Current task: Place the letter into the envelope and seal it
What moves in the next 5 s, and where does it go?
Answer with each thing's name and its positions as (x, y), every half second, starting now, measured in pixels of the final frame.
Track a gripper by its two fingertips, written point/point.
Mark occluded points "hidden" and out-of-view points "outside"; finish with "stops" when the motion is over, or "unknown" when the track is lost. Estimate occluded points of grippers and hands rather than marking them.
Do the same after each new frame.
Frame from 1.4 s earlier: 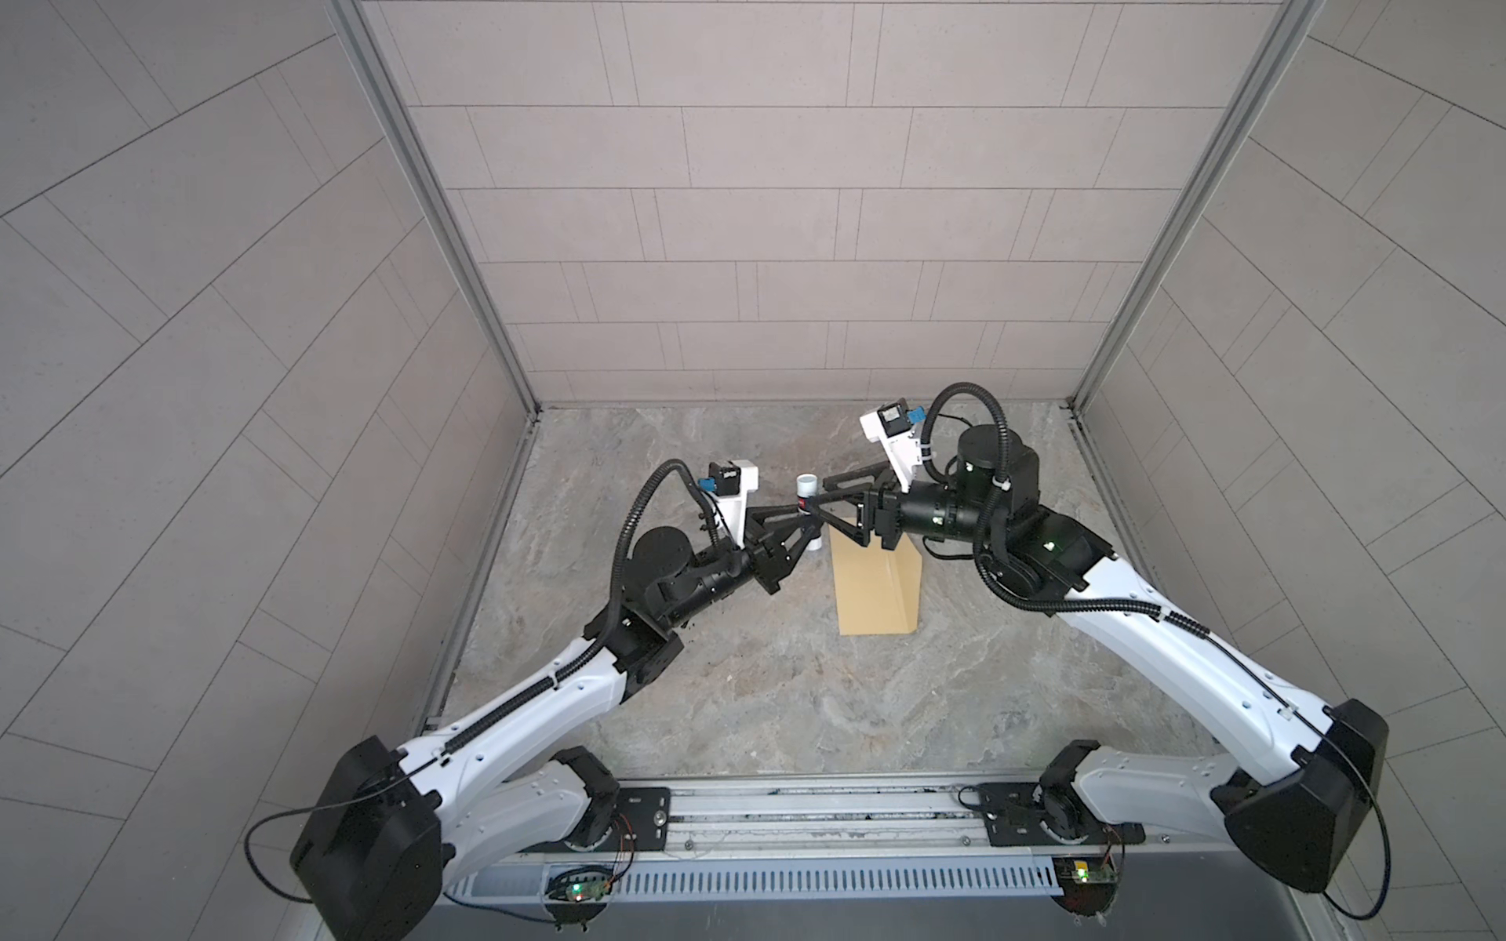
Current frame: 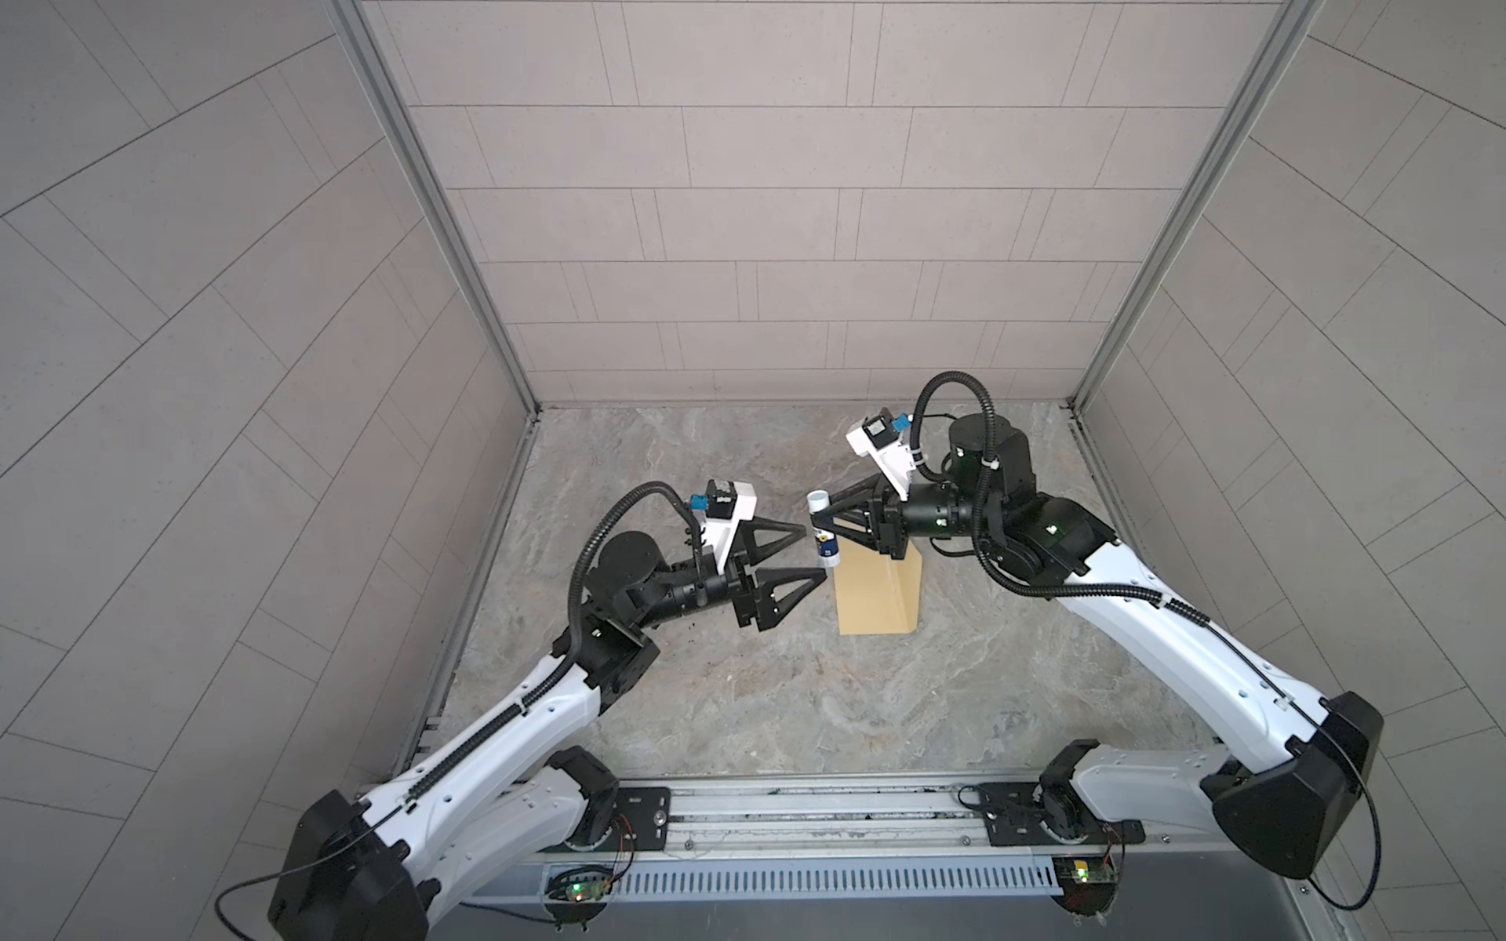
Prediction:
glue stick: (824, 527) (821, 533) (818, 540) (815, 545) (806, 530) (779, 489) (770, 485) stops
left gripper: (826, 574)/(807, 529) (827, 569)/(811, 533) (828, 565)/(814, 537) (828, 560)/(818, 541) (821, 539)/(812, 526) (795, 496)/(786, 487) (787, 490)/(777, 480) stops
right gripper: (812, 520)/(819, 508) (808, 526)/(815, 514) (805, 533)/(812, 521) (802, 538)/(809, 526) (816, 527)/(832, 502) (826, 527)/(856, 487) (791, 536)/(823, 494) (783, 523)/(810, 496) (783, 514)/(800, 498) stops

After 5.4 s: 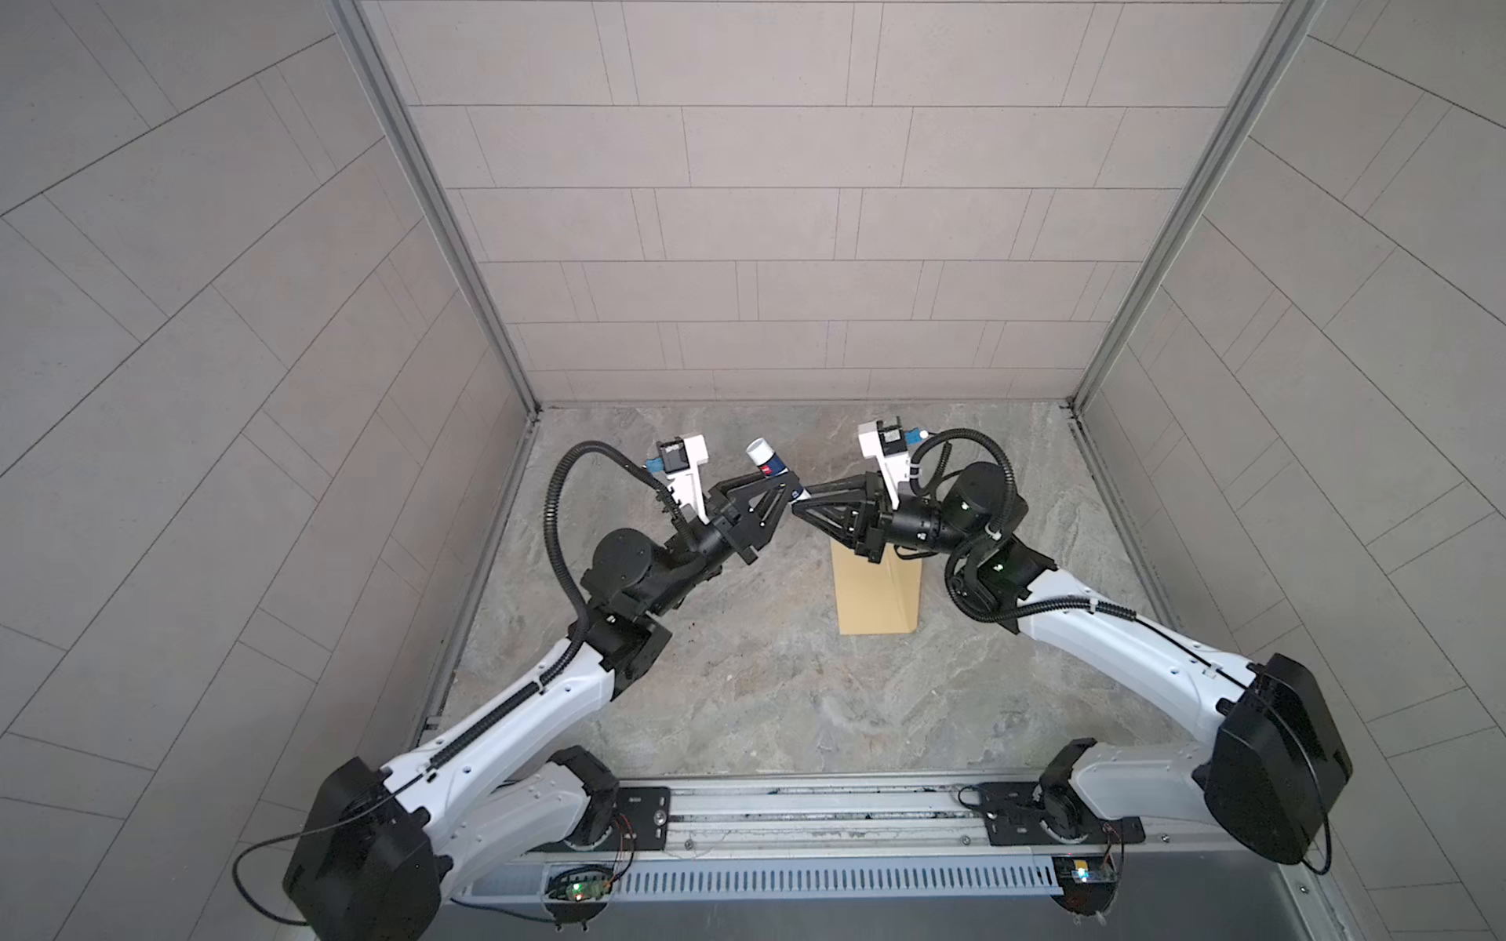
right gripper: (791, 506)/(802, 489) (784, 541)/(816, 494) (791, 520)/(826, 482) (786, 510)/(814, 485) (786, 507)/(809, 487) (786, 504)/(803, 489) (787, 501)/(801, 485) (788, 498)/(800, 480) (786, 501)/(804, 477) (785, 525)/(822, 476) (779, 520)/(812, 485)

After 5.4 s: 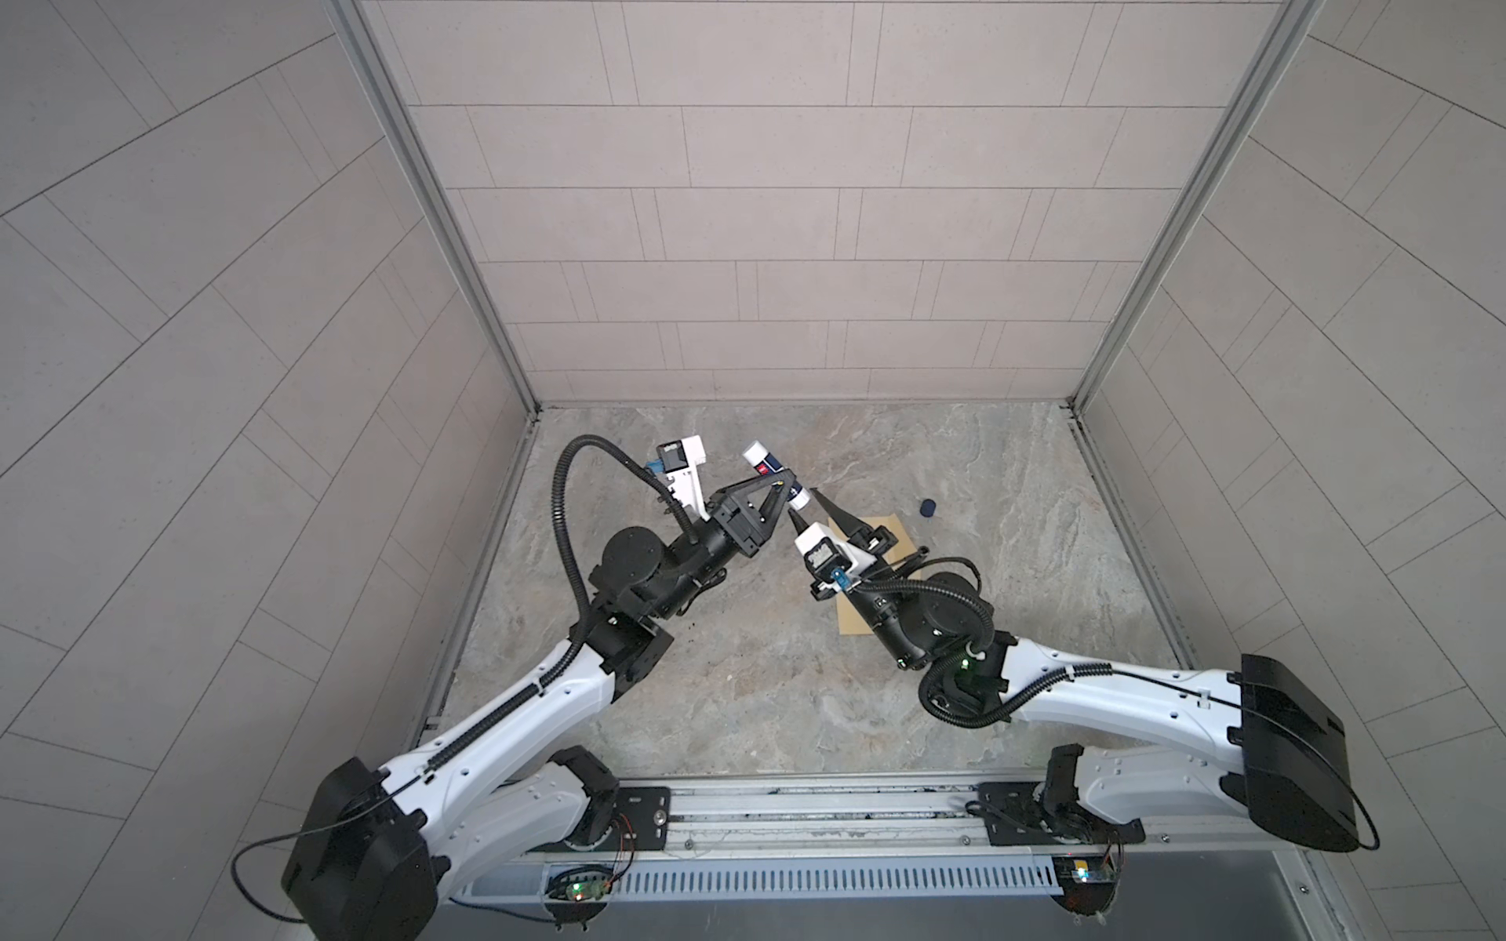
glue stick: (776, 475) (776, 475) (776, 475) (777, 474) (780, 470) (787, 471) (797, 486) (807, 498) (810, 503) (815, 492) (817, 482)
left gripper: (795, 480)/(786, 470) (795, 480)/(786, 470) (795, 480)/(786, 470) (795, 479)/(786, 470) (798, 478)/(788, 468) (806, 483)/(796, 473) (813, 498)/(804, 486) (815, 509)/(807, 498) (819, 516)/(809, 504) (820, 512)/(805, 497) (814, 499)/(795, 478)
right gripper: (786, 508)/(812, 487) (788, 504)/(807, 487) (788, 503)/(807, 487) (790, 503)/(808, 486) (800, 492)/(814, 477) (820, 493)/(836, 467) (825, 534)/(853, 477) (809, 538)/(832, 477) (809, 525)/(826, 488) (814, 510)/(828, 489) (811, 507)/(827, 489)

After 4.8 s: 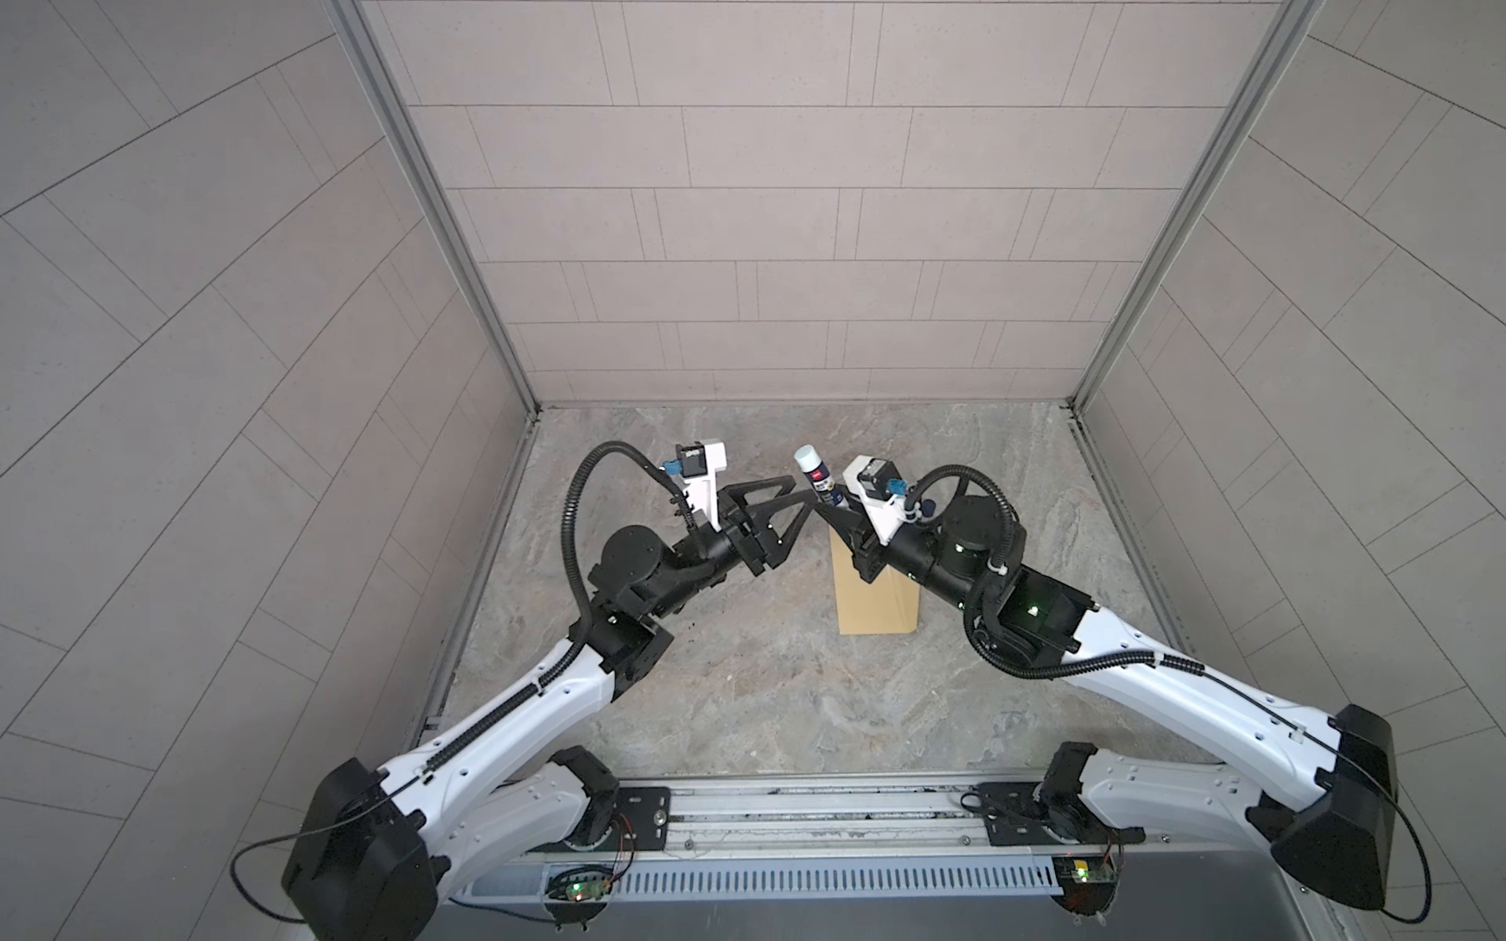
glue stick: (821, 480) (808, 485) (801, 488) (788, 482) (784, 478) (783, 477) (781, 475) (781, 466) (786, 473) stops
left gripper: (814, 501)/(795, 480) (814, 494)/(794, 475) (813, 487)/(797, 474) (795, 475)/(786, 466) (788, 468)/(779, 459) (788, 468)/(778, 458) (786, 466)/(776, 456) (786, 459)/(776, 449) (793, 466)/(784, 456) stops
right gripper: (814, 503)/(831, 487) (804, 515)/(821, 494) (794, 523)/(815, 494) (800, 541)/(840, 494) (792, 526)/(822, 493) (795, 510)/(815, 487) (793, 508)/(809, 489) (793, 501)/(809, 485) (788, 513)/(812, 489) stops

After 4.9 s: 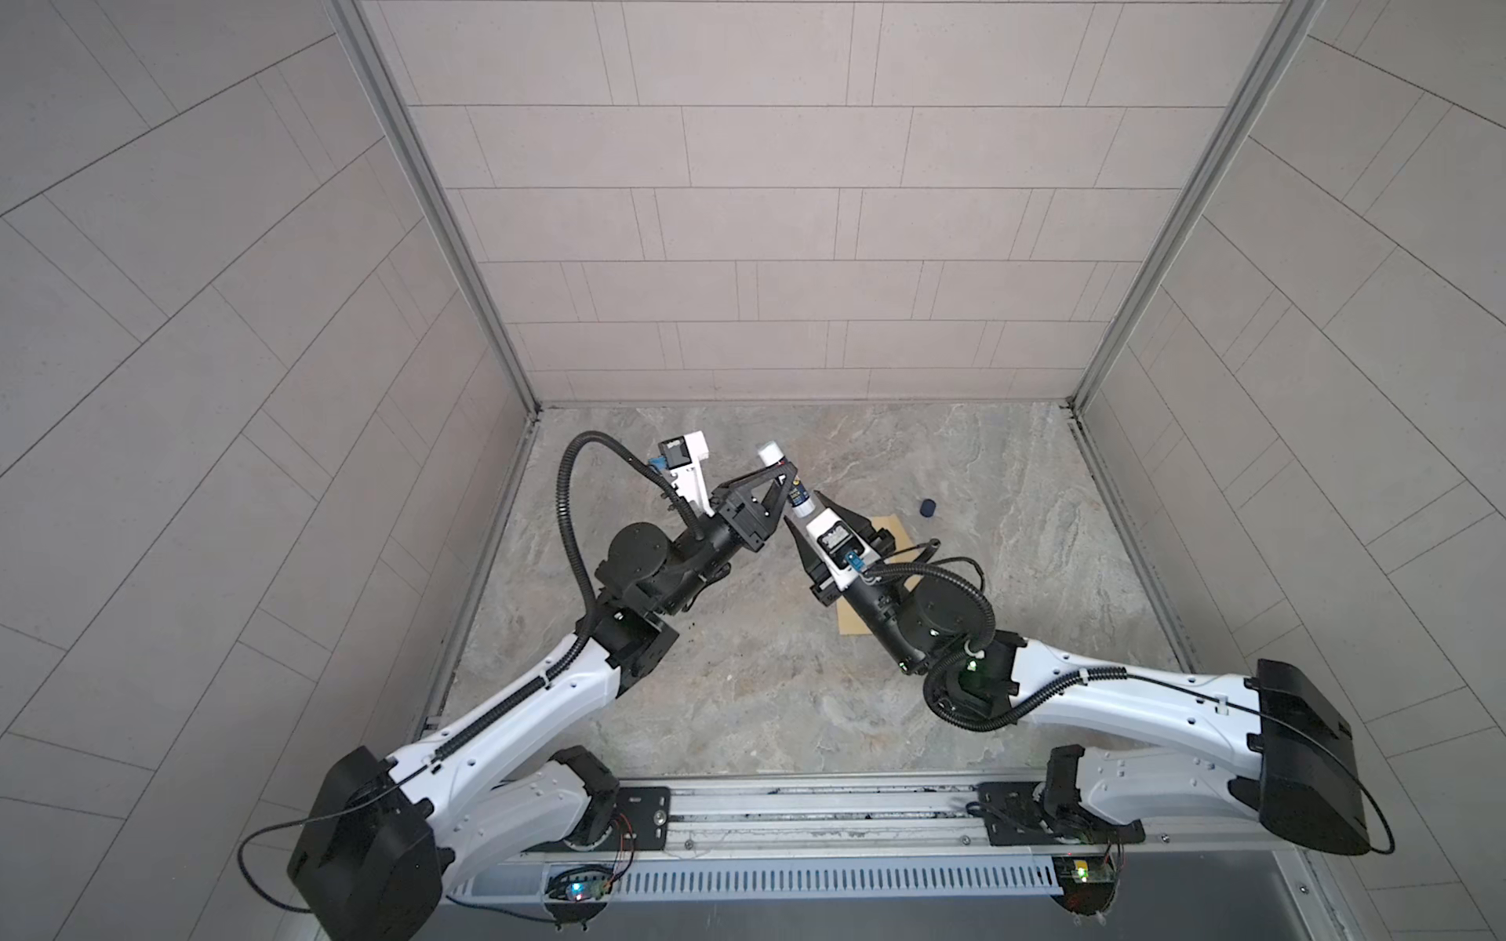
right gripper: (784, 515)/(814, 489) (793, 510)/(807, 494) (819, 473)/(828, 461) (805, 499)/(825, 479) (793, 521)/(820, 494) (795, 510)/(814, 492) (795, 506)/(809, 489) (793, 522)/(817, 487) (802, 546)/(840, 503) (795, 528)/(827, 496) (791, 516)/(817, 491)

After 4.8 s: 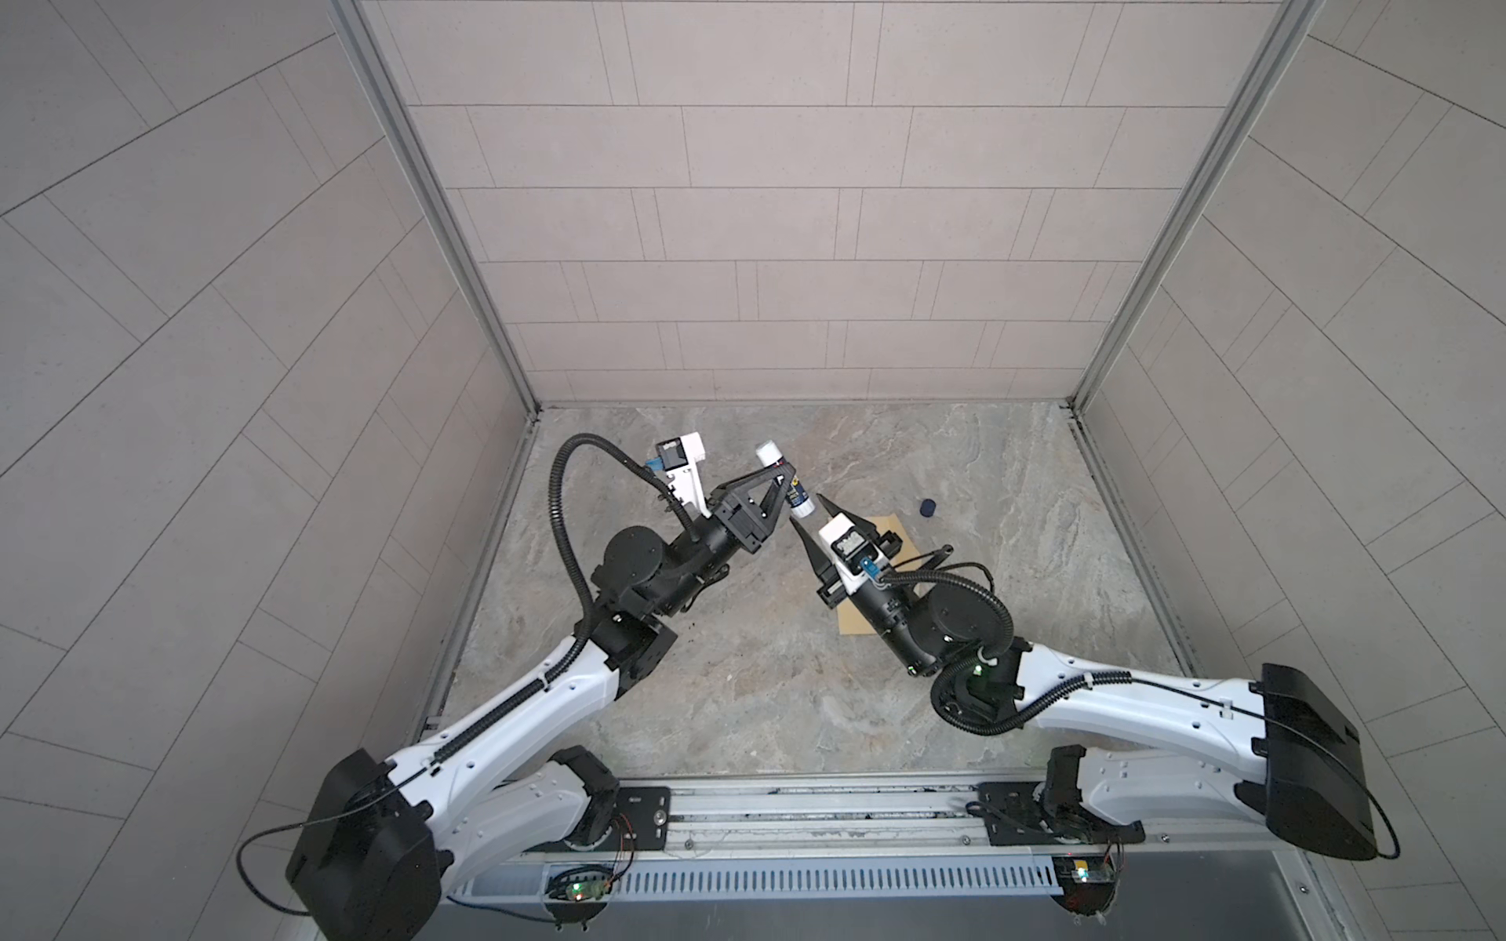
glue stick: (784, 480) (783, 476) (782, 472) (781, 468) (780, 470) (785, 491) (791, 506) stops
tan envelope: (875, 576) (875, 576) (875, 576) (875, 576) (875, 576) (875, 576) (875, 576) (875, 576) (875, 576) (868, 569) (855, 533)
left gripper: (793, 470)/(784, 461) (791, 468)/(782, 459) (790, 465)/(780, 456) (788, 463)/(778, 454) (788, 465)/(778, 455) (797, 484)/(787, 474) (803, 499)/(794, 490) stops
right gripper: (791, 518)/(819, 492) (792, 513)/(815, 491) (794, 507)/(812, 490) (795, 503)/(809, 489) (809, 498)/(829, 480) (876, 487)/(917, 460) (896, 501)/(922, 487) (895, 521)/(911, 501) (896, 536)/(903, 515) (891, 537)/(899, 516) (888, 525)/(895, 513)

